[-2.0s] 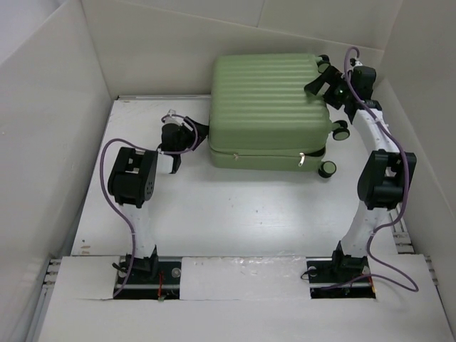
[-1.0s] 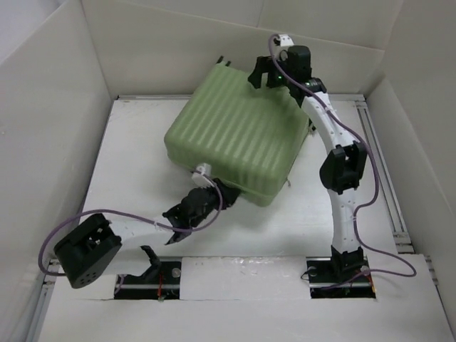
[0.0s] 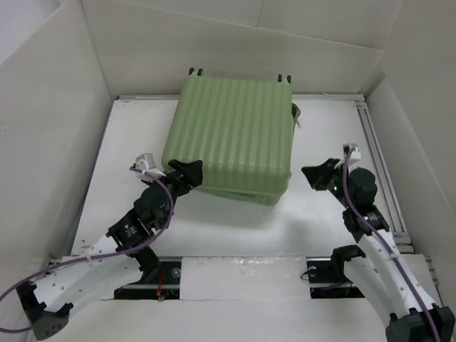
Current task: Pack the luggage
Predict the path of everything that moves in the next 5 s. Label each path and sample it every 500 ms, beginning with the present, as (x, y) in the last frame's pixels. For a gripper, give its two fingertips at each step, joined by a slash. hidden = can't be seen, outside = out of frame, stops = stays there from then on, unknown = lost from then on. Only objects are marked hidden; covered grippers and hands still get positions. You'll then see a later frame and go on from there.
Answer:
green hard-shell suitcase: (230, 138) (230, 138) (230, 138) (230, 138) (230, 138) (233, 137) (231, 135) (227, 135) (225, 134) stops
robot's left gripper: (179, 169)/(199, 160) (160, 175)/(181, 159) (164, 71)/(188, 52) (145, 173)/(160, 155) (160, 194)/(167, 184) (163, 184)/(168, 176) (166, 168)/(171, 162) (178, 176)/(184, 173) (183, 197)/(193, 190) (189, 193)/(198, 187) (204, 188)/(209, 185)
robot's right gripper: (302, 167)/(303, 167) (292, 178)/(301, 181) (291, 176)/(298, 177) (292, 176)/(300, 177) (289, 177)/(294, 178) (287, 176)/(292, 177) (285, 170)/(287, 170) (271, 173)/(277, 172) (271, 179)/(275, 178) (263, 190)/(269, 189) (251, 204)/(257, 202)

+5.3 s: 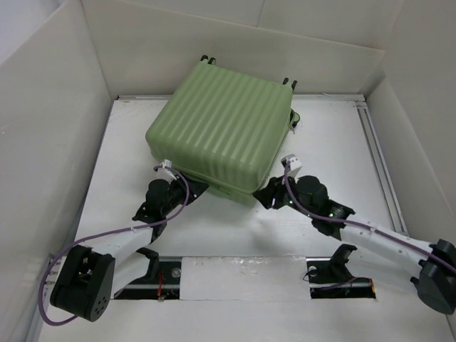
green hard-shell suitcase: (222, 133) (222, 131) (222, 131) (220, 131) (219, 130) (224, 129) (235, 127) stops
robot's left gripper: (202, 186)/(206, 183) (184, 175)/(185, 174) (181, 179)/(187, 174) (184, 181)/(190, 176) (188, 176)/(189, 175) (192, 174)/(193, 173) (206, 178)/(207, 177) (205, 185)/(211, 182) (172, 150)/(185, 137) (141, 96)/(150, 75) (156, 95)/(167, 79)
robot's right gripper: (254, 192)/(262, 189) (270, 170)/(279, 168) (269, 173)/(276, 168) (260, 177)/(265, 171) (255, 177)/(255, 177) (245, 195)/(245, 195) (217, 195)/(217, 195) (215, 198)/(217, 197) (227, 196)/(249, 192) (316, 126)/(335, 139) (311, 111)/(325, 123)

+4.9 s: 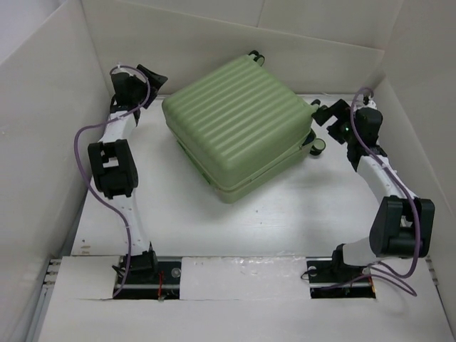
green hard-shell suitcase: (238, 127) (239, 127) (240, 138) (243, 156) (247, 169) (247, 167) (234, 150) (225, 138) stops
robot's left gripper: (154, 94)/(165, 77) (166, 98)/(175, 84) (163, 128)/(166, 112) (176, 152)/(187, 140) (174, 154)/(189, 142) (178, 175)/(192, 165) (172, 151)/(183, 137) (172, 158)/(187, 146) (174, 176)/(190, 166) (175, 177)/(190, 169) (171, 179)/(189, 170)
robot's right gripper: (313, 114)/(327, 126) (301, 104)/(312, 114) (279, 86)/(292, 93) (245, 85)/(260, 85) (258, 82)/(277, 81) (313, 141)/(330, 149) (286, 125)/(298, 132) (285, 127)/(299, 132) (300, 181)/(302, 181) (287, 176)/(294, 177) (289, 167)/(297, 167)

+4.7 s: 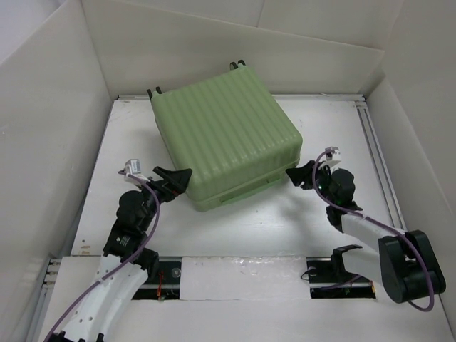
green hard-shell suitcase: (225, 138) (225, 138) (223, 137) (213, 132) (207, 130) (207, 130) (207, 130) (205, 128) (204, 128) (205, 128) (209, 126)
robot's left gripper: (175, 178)/(191, 169) (170, 179)/(188, 170) (171, 180)/(190, 171) (167, 179)/(186, 170) (162, 175)/(181, 165) (160, 182)/(177, 168) (162, 180)/(177, 167) (162, 178)/(168, 172) (158, 184)/(164, 178) (160, 179)/(164, 174) (173, 175)/(176, 173)
robot's right gripper: (287, 168)/(294, 168) (289, 167)/(297, 167) (289, 162)/(296, 163) (268, 163)/(272, 163) (259, 168)/(269, 166) (269, 161)/(278, 160) (270, 158)/(275, 156) (267, 159)/(267, 159) (271, 160)/(271, 160) (251, 172)/(251, 172) (180, 219)/(180, 219)

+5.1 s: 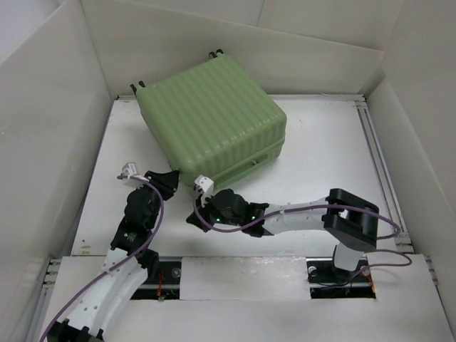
green hard-shell suitcase: (210, 125) (212, 126) (212, 126) (212, 126) (212, 126) (212, 126) (213, 126) (216, 126) (216, 125) (226, 132) (244, 136)
robot's left gripper: (173, 174)/(176, 171) (173, 175)/(179, 170) (173, 175)/(180, 170) (174, 175)/(180, 170) (174, 175)/(180, 170) (174, 175)/(181, 170) (175, 174)/(181, 170) (176, 169)/(180, 166) (174, 168)/(178, 165) (186, 170)/(190, 167) (224, 179)/(241, 178)
robot's right gripper: (186, 218)/(187, 218) (253, 166)/(262, 164) (255, 166)/(262, 163) (256, 164)/(263, 161) (253, 158)/(261, 155) (253, 157)/(258, 154) (252, 158)/(252, 158) (248, 166)/(248, 166) (195, 196)/(195, 196) (217, 205)/(217, 205) (270, 203)/(270, 203)

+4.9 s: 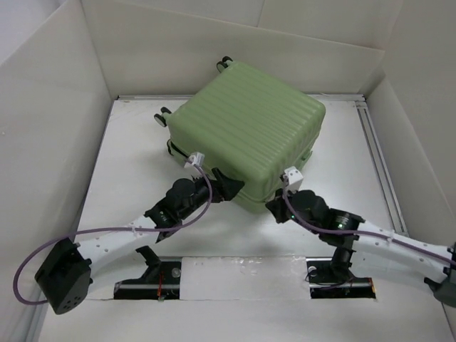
green hard-shell suitcase: (244, 136) (244, 137) (244, 138) (244, 138) (244, 138) (244, 137) (247, 136) (256, 126) (254, 129) stops
robot's left gripper: (227, 182)/(242, 181) (191, 162)/(206, 156) (220, 200)/(229, 201) (226, 203)/(235, 205) (229, 204)/(238, 206) (233, 205)/(241, 207) (249, 205)/(254, 207) (278, 194)/(282, 194) (233, 172)/(250, 175) (150, 135)/(163, 116) (164, 106)/(176, 89)
robot's right gripper: (265, 204)/(265, 204) (271, 193)/(271, 193) (264, 199)/(271, 196) (266, 202)/(277, 199) (262, 208)/(272, 205) (265, 209)/(267, 208) (273, 207)/(273, 207) (275, 198)/(275, 198) (268, 196)/(268, 196) (269, 199)/(269, 199) (270, 201)/(270, 201)

